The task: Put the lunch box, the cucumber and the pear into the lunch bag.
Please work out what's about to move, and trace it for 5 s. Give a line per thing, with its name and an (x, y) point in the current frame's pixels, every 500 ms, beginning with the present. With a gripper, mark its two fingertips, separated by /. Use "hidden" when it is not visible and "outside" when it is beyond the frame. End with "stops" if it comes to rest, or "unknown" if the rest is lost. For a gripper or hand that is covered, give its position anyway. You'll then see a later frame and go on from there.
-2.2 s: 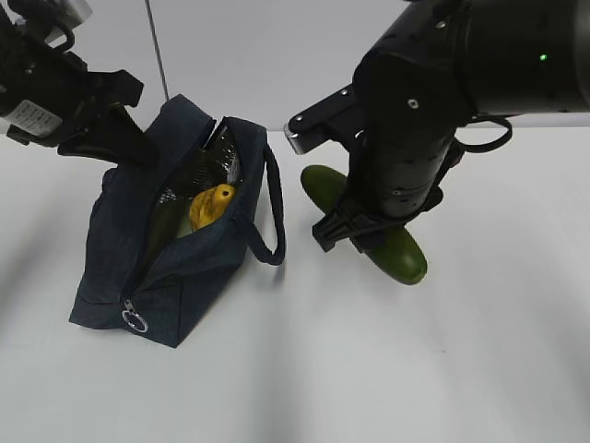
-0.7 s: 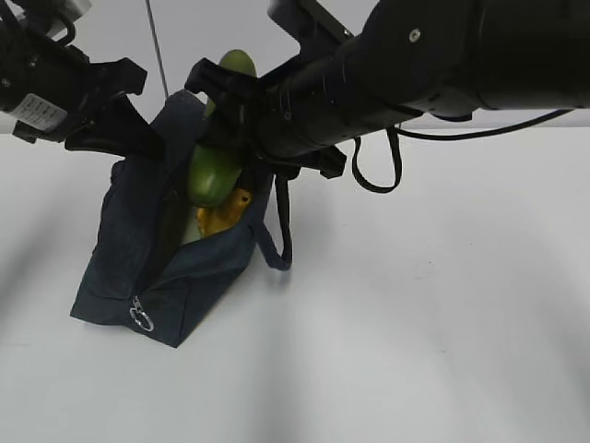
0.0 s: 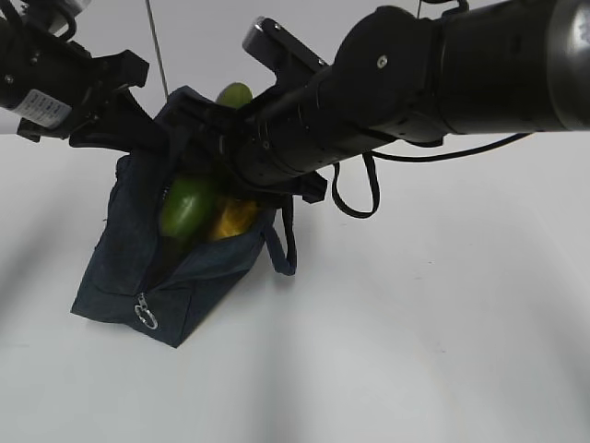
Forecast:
green cucumber: (206, 163) (200, 223) (203, 237) (203, 237) (201, 236) (199, 236) (190, 245) (191, 243) (221, 232) (285, 235) (290, 242)
dark blue lunch bag: (176, 222) (179, 222) (179, 221) (177, 221) (176, 222) (175, 222) (173, 222) (172, 222) (206, 225) (269, 230) (278, 236)
yellow pear: (232, 218) (242, 217) (242, 214) (236, 214) (233, 214) (231, 215) hidden hidden (230, 205) (277, 200) (292, 207)
pale green lunch box: (186, 236) (190, 234) (191, 233) (188, 233) (185, 233) (185, 233) (181, 233) (182, 234) hidden (265, 234) (273, 238)
robot's left gripper: (166, 148)/(166, 148) (165, 148)/(165, 148) (159, 146)/(159, 146) (151, 147)/(151, 147) (144, 154)/(144, 154) (143, 155)/(144, 155) (142, 157)/(144, 157) (142, 158)/(143, 158) (167, 154)/(169, 153) (220, 165)/(222, 164) (226, 169)/(230, 168)
robot's right gripper: (183, 162)/(227, 184) (176, 152)/(229, 168) (229, 162)/(275, 150) (268, 220)/(293, 207) (261, 221)/(308, 208) (238, 235)/(284, 229) (227, 247)/(260, 246) (240, 243)/(243, 242) (271, 202)/(274, 201) (338, 189)/(341, 188) (338, 199)/(341, 197)

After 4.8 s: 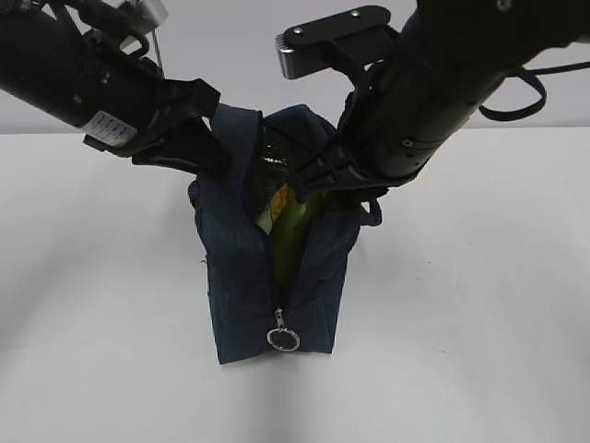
green cucumber: (291, 237) (288, 248) (287, 253) (287, 254) stops
dark blue lunch bag: (277, 233) (280, 241) stops
yellow pear: (287, 204) (300, 211) (306, 213) stops
robot's left gripper: (227, 169)/(229, 169) (222, 170)/(235, 166) (193, 171)/(217, 170) (159, 174)/(179, 175) (142, 241)/(160, 244) (151, 241)/(169, 244) (168, 235)/(183, 236) (189, 228)/(205, 235) (220, 249)/(236, 255) (227, 250)/(234, 252) (231, 250)/(231, 250)
robot's right gripper: (342, 192)/(345, 191) (324, 207)/(349, 195) (325, 190)/(360, 173) (375, 169)/(414, 150) (425, 266)/(464, 244) (443, 302)/(480, 278) (442, 318)/(469, 295) (411, 388)/(430, 363) (396, 378)/(414, 354) (390, 379)/(408, 354) (332, 398)/(348, 370)

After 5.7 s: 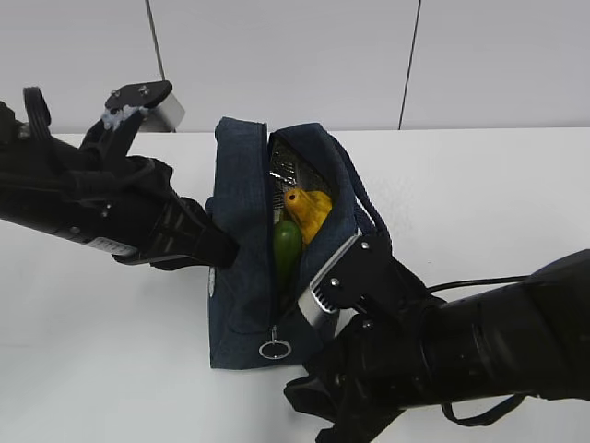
robot's right gripper: (288, 400)/(304, 374) (300, 392)/(312, 361) (314, 377)/(325, 349) (300, 408)/(308, 379) (287, 382)/(295, 356) (291, 366)/(300, 341) (287, 371)/(296, 346) (282, 366)/(291, 342) (276, 377)/(284, 351) (274, 371)/(280, 354) (274, 364)/(275, 363)

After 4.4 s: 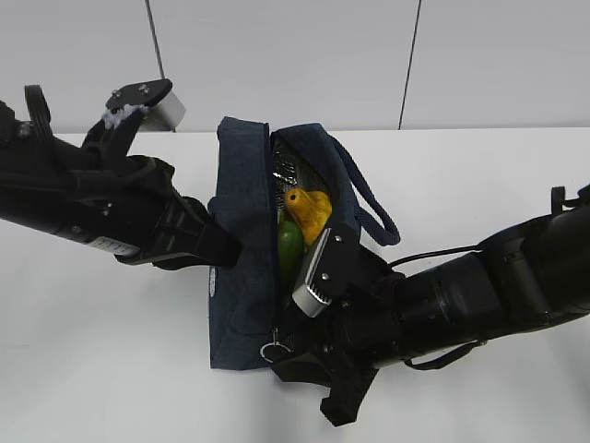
yellow pear: (307, 213) (307, 213) (306, 213) (304, 215) (302, 217) (300, 219) (301, 220) (303, 221) (299, 213) (298, 213) (291, 208)
robot's left gripper: (240, 256)/(240, 256) (240, 256)/(240, 256) (240, 255)/(240, 255) (239, 255)/(240, 255) (239, 253)/(239, 253) (239, 253)/(239, 253) (240, 263)/(240, 263) (240, 263)/(241, 263) (240, 263)/(240, 263) (243, 267)/(243, 267) (244, 269)/(244, 269)
robot's right gripper: (275, 372)/(281, 353) (274, 366)/(275, 361) (264, 367)/(264, 367) (255, 374)/(255, 374) (254, 357)/(254, 357) (256, 338)/(256, 338) (262, 299)/(262, 299) (268, 271)/(268, 271) (282, 239)/(282, 239) (283, 228)/(283, 228) (282, 203)/(282, 203)

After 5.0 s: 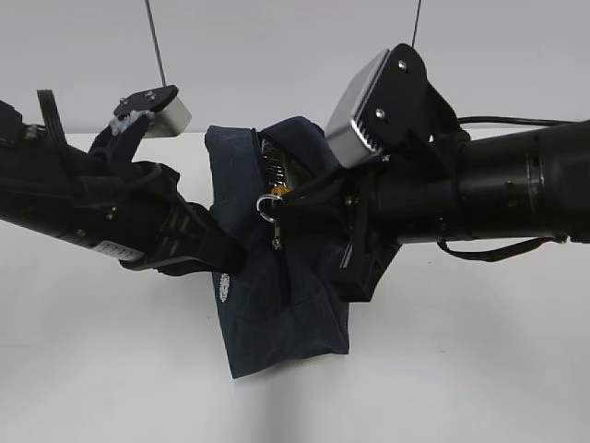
dark blue lunch bag: (283, 246) (284, 247) (280, 248) (275, 252) (276, 253) (279, 254) (282, 256) (281, 259) (280, 263) (277, 269) (275, 276)
robot's left gripper: (244, 268)/(244, 268) (248, 266)/(248, 266) (242, 237)/(244, 237) (245, 245)/(249, 245) (246, 250)/(248, 250) (241, 255)/(242, 255) (241, 255)/(241, 255) (241, 257)/(241, 257) (236, 271)/(237, 271) (235, 278)/(236, 278) (234, 287)/(234, 287)
robot's right gripper: (281, 204)/(281, 204) (280, 202)/(280, 202) (269, 220)/(269, 220) (265, 222)/(265, 222) (267, 207)/(267, 207) (272, 200)/(272, 200) (278, 172)/(278, 172) (280, 169)/(280, 169) (283, 150)/(283, 150) (267, 131)/(267, 131) (267, 106)/(267, 106)

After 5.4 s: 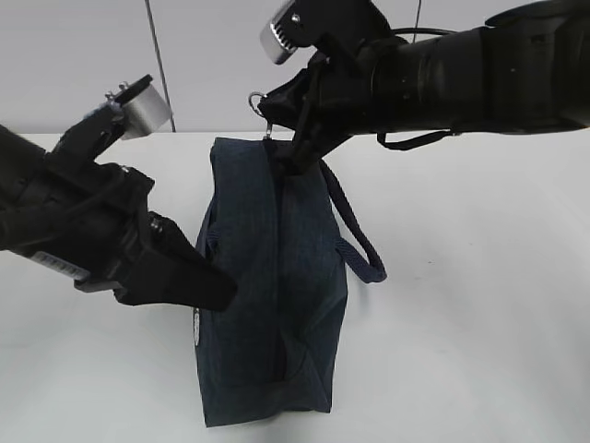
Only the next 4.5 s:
dark blue lunch bag: (273, 281) (278, 283) (280, 293) (278, 295) (276, 295) (274, 295) (270, 295) (268, 295) (263, 295) (253, 294)
robot's left gripper: (229, 302)/(229, 302) (217, 300)/(218, 300) (216, 302)/(216, 302) (212, 305)/(212, 306) (210, 311)/(211, 311) (220, 227)/(239, 234) (253, 144)/(275, 145) (269, 137)/(291, 139) (269, 165)/(287, 167) (272, 173)/(273, 173)
robot's right gripper: (270, 107)/(270, 107) (318, 112)/(318, 112) (337, 142)/(337, 142) (336, 149)/(336, 149) (328, 151)/(328, 151) (325, 151)/(325, 151) stops

